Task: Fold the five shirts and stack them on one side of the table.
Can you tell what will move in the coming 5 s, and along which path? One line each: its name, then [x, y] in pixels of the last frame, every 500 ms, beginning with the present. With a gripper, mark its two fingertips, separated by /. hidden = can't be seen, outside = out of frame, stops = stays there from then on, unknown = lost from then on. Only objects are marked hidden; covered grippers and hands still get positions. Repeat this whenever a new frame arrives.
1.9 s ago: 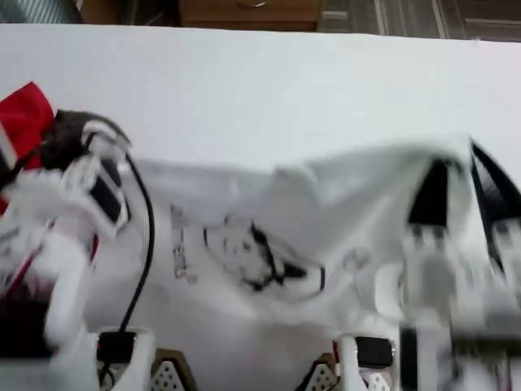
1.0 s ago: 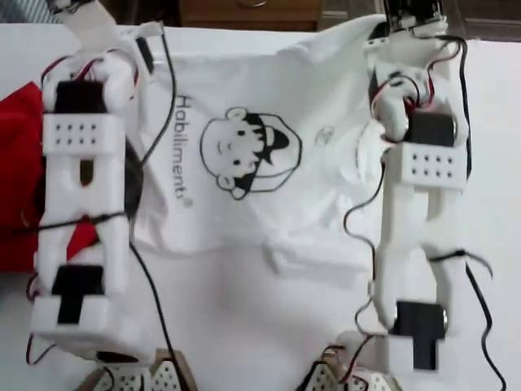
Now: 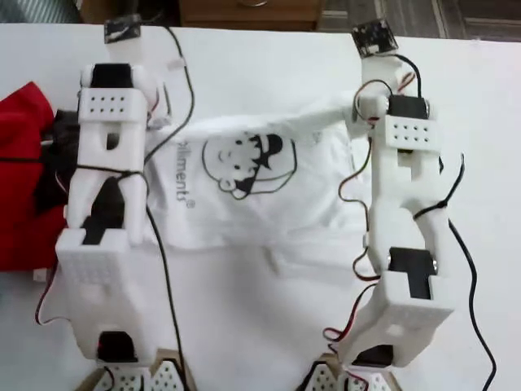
white printed shirt: [265, 182] [262, 194] [260, 200] [259, 204] [259, 204] [259, 204] [259, 204] [264, 203] [272, 201] [281, 200] [281, 200]
left gripper: [135, 128]/[142, 128] [133, 155]/[141, 155] [136, 197]/[143, 198] [134, 228]/[142, 231] [124, 212]/[146, 218] [120, 181]/[154, 188] [145, 172]/[166, 177] [158, 162]/[173, 166] [165, 152]/[176, 155] [171, 141]/[179, 143] [155, 168]/[173, 171]
right gripper: [367, 108]/[375, 107] [371, 152]/[379, 150] [369, 205]/[377, 203] [364, 244]/[372, 241] [367, 235]/[385, 230] [365, 207]/[390, 200] [342, 180]/[363, 176] [345, 165]/[362, 162] [366, 156]/[379, 155] [388, 148]/[396, 148] [375, 159]/[400, 156]

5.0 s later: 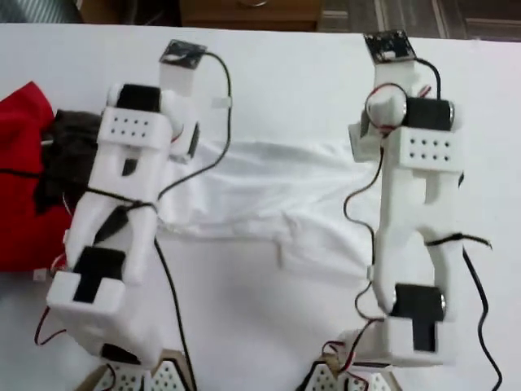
left gripper: [155, 168]/[173, 171] [164, 198]/[174, 201] [161, 208]/[171, 211] [159, 213]/[168, 217] stops
right gripper: [375, 159]/[400, 156] [331, 227]/[353, 221] [313, 243]/[337, 231] [297, 249]/[321, 235] [294, 238]/[316, 225] [299, 229]/[315, 220] [303, 227]/[310, 223] [309, 248]/[317, 244] [296, 261]/[303, 257] [294, 266]/[302, 262] [293, 272]/[301, 267]

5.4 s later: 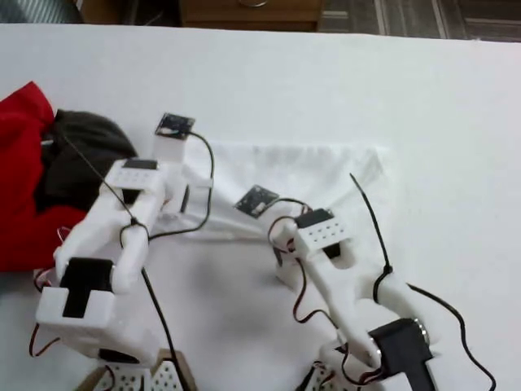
white printed shirt: [281, 203] [280, 201] [278, 199] [275, 194] [273, 190] stops
right gripper: [292, 276]/[300, 271] [301, 254]/[308, 249] [310, 230]/[316, 225] [319, 196]/[325, 192] [328, 163]/[335, 159] [317, 170]/[324, 166] [293, 204]/[300, 200] [287, 201]/[301, 192] [316, 187]/[340, 174] [337, 192]/[356, 183] [351, 204]/[369, 196]

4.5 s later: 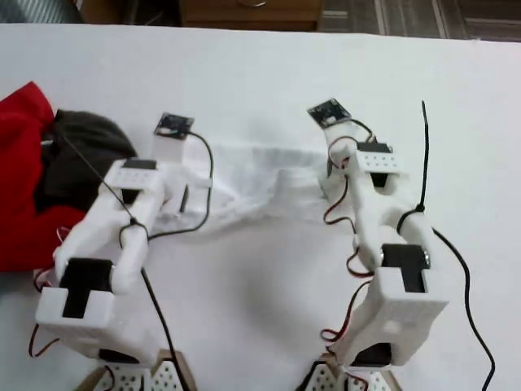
dark grey shirt: [88, 167] [88, 167] [88, 167] [88, 167] [88, 167] [88, 167] [88, 167] [88, 167] [88, 167] [81, 168] [74, 169]
left gripper: [159, 213]/[168, 217] [155, 216]/[164, 219] [151, 218]/[160, 222] [142, 209]/[152, 212] [151, 188]/[160, 191] [157, 176]/[165, 179] [157, 177]/[166, 180] [156, 185]/[164, 188] [147, 220]/[155, 222] [114, 205]/[122, 206] [81, 191]/[89, 190]
right gripper: [337, 192]/[356, 183] [351, 204]/[369, 196] [366, 216]/[381, 209] [384, 222]/[400, 216] [373, 191]/[391, 187] [373, 168]/[390, 165] [388, 156]/[401, 154] [401, 144]/[411, 144] [403, 134]/[422, 134] [397, 179]/[413, 179] [391, 224]/[405, 224]

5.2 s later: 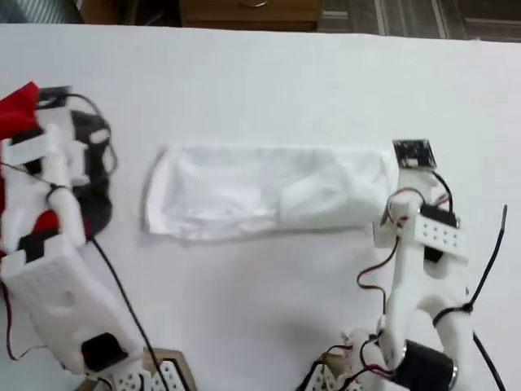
dark grey shirt: [71, 169] [49, 171] stops
left gripper: [68, 185]/[76, 183] [33, 188]/[42, 185] [105, 141]/[122, 142] [151, 143]/[176, 146] [153, 138]/[162, 139] [140, 139]/[162, 139] [129, 154]/[162, 155] [131, 170]/[163, 173] [149, 169]/[173, 172] [173, 158]/[187, 160] [184, 149]/[191, 152]
right gripper: [389, 242]/[401, 242] [386, 257]/[397, 258] [386, 257]/[397, 258] [386, 257]/[397, 258] [386, 257]/[397, 258] [386, 257]/[397, 258] [386, 257]/[397, 258] [386, 257]/[397, 258] [392, 258]/[403, 260] [402, 259]/[412, 262] [408, 260]/[418, 264]

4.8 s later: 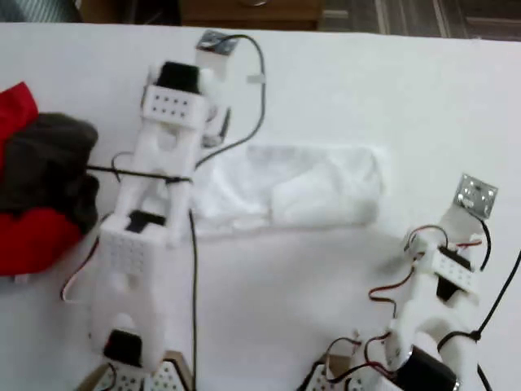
white printed shirt: [274, 187] [272, 187] [266, 187] [264, 188] [262, 188] [266, 188] [271, 188] [275, 187] [292, 187] [306, 187] [319, 186]
left gripper: [187, 151]/[195, 153] [179, 148]/[186, 150] [155, 159]/[163, 161] [142, 178]/[177, 184] [133, 186]/[169, 189] [153, 187]/[184, 191] [171, 188]/[179, 191] [182, 177]/[190, 180] [242, 163]/[249, 166] [290, 173]/[297, 178] [339, 184]/[345, 189]

